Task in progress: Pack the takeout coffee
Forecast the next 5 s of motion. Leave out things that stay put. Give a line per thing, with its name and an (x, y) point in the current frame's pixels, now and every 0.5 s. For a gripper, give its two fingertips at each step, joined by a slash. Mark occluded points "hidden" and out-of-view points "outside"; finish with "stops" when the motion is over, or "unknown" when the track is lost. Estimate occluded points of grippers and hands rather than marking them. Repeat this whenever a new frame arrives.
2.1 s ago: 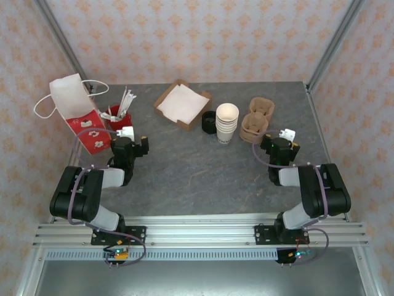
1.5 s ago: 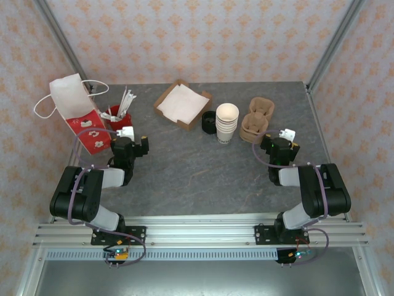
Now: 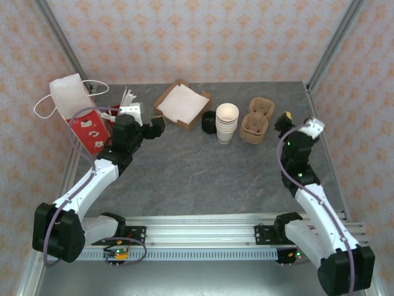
brown paper cup: (227, 116) (227, 116) (227, 116) (226, 116) (227, 116) (227, 112) (224, 108) (209, 129) (196, 163) stops
robot's left gripper: (140, 119)/(160, 118) (163, 125)/(182, 126) (163, 129)/(182, 130) (163, 129)/(181, 130) (162, 129)/(181, 130) (162, 129)/(180, 130) (160, 129)/(179, 130) (147, 132)/(167, 132) (140, 135)/(161, 133) stops
robot's right gripper: (289, 115)/(308, 128) (235, 107)/(251, 110) (235, 113)/(241, 114) (236, 113)/(239, 114) (238, 112)/(239, 113) (241, 108)/(241, 108) (247, 98)/(247, 98) (220, 127)/(220, 127) (206, 155)/(206, 155) (204, 157)/(205, 157) (203, 159)/(210, 157)

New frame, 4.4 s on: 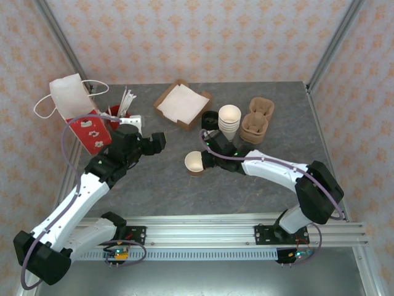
robot's left gripper: (141, 136)/(161, 135) (141, 137)/(161, 136) (144, 138)/(164, 138) (138, 136)/(159, 136) (147, 133)/(167, 132) (129, 121)/(150, 118) (120, 111)/(142, 106) (114, 106)/(134, 101) (121, 107)/(140, 102) (123, 112)/(142, 107) (122, 112)/(141, 108)
robot's right gripper: (205, 156)/(205, 156) (203, 158)/(208, 157) (201, 146)/(214, 141) (201, 132)/(223, 124) (245, 110)/(269, 114) (217, 112)/(238, 111) (199, 118)/(218, 114) (191, 115)/(209, 111) (192, 114)/(202, 109) (195, 116)/(203, 111) (199, 119)/(206, 115)

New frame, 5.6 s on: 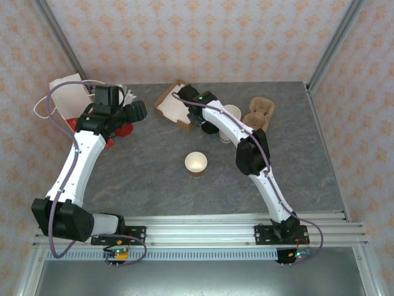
black plastic lid: (210, 119) (210, 119) (210, 119) (210, 119) (210, 119) (204, 113) (189, 103) (175, 103) (172, 103) stops
robot's left gripper: (122, 113)/(141, 108) (122, 114)/(141, 109) (122, 114)/(141, 109) (122, 114)/(141, 109) (122, 114)/(141, 109) (124, 117)/(142, 112) (140, 113)/(148, 103) (158, 106)/(160, 92) (166, 107)/(166, 92) (167, 106)/(167, 91) (168, 109)/(168, 94)
robot's right gripper: (201, 120)/(206, 116) (202, 123)/(207, 120) (202, 122)/(206, 119) (203, 122)/(206, 120) (203, 121)/(205, 120) (196, 114)/(198, 113) (186, 104)/(189, 103) (174, 101)/(175, 102) (171, 101)/(172, 101) (171, 102)/(172, 103) (170, 104)/(171, 105)

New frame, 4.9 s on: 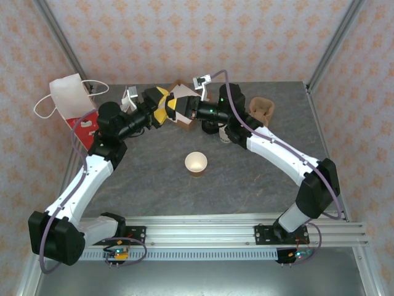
black plastic lid: (170, 107) (172, 104) (171, 103) (170, 103) (170, 102) (169, 102) (169, 105) (173, 139) (192, 165) (194, 164) (196, 162)
robot's left gripper: (168, 108)/(168, 93) (169, 110)/(168, 94) (170, 108)/(168, 92) (171, 107)/(168, 91) (171, 107)/(167, 92) (172, 107)/(168, 92) (170, 109)/(168, 96) (165, 138)/(177, 133) (184, 158)/(198, 164) (189, 155)/(203, 162) (191, 156)/(205, 163)
robot's right gripper: (170, 104)/(170, 105) (172, 101)/(173, 102) (171, 100)/(172, 101) (170, 100)/(170, 100) (169, 99)/(170, 99) (168, 99)/(169, 99) (169, 100)/(170, 101) (207, 115)/(221, 115) (230, 136)/(247, 138) (233, 139)/(250, 141) (233, 138)/(250, 140)

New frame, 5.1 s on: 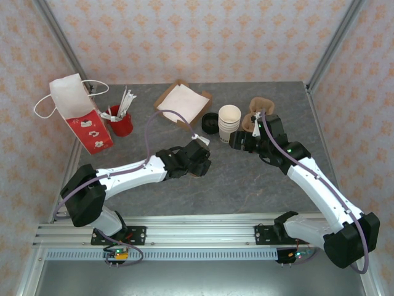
robot's left gripper: (191, 156)/(205, 163) (191, 155)/(205, 162) (190, 155)/(204, 162) (188, 155)/(202, 162) (187, 157)/(200, 162) (187, 158)/(201, 163) (190, 157)/(203, 162) (193, 156)/(208, 162) (190, 159)/(208, 168) (179, 147)/(201, 154) (138, 144)/(160, 141)
robot's right gripper: (233, 138)/(250, 140) (232, 139)/(250, 141) (232, 139)/(250, 141) (232, 139)/(249, 142) (231, 140)/(248, 142) (231, 140)/(248, 143) (231, 140)/(248, 143) (233, 138)/(251, 140) (234, 137)/(252, 140) (222, 145)/(240, 141) (199, 171)/(213, 159)

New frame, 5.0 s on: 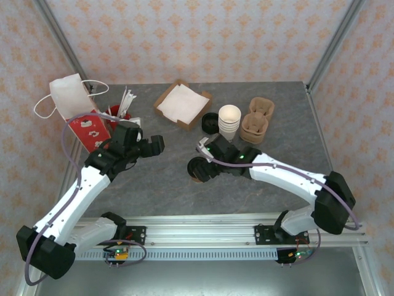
brown paper cup: (198, 169) (198, 169) (198, 169) (198, 168) (198, 168) (199, 167) (203, 168) (213, 167) stops
black plastic lid: (198, 168) (198, 168) (198, 168) (198, 167) (198, 167) (199, 165) (203, 166) (213, 165) stops
robot's right gripper: (199, 171)/(213, 158) (193, 170)/(206, 157) (192, 172)/(204, 158) (194, 171)/(204, 160) (195, 170)/(205, 160) (196, 169)/(206, 160) (199, 169)/(209, 161) (207, 167)/(219, 159) (208, 169)/(223, 160) (207, 169)/(224, 160) (192, 149)/(209, 138)

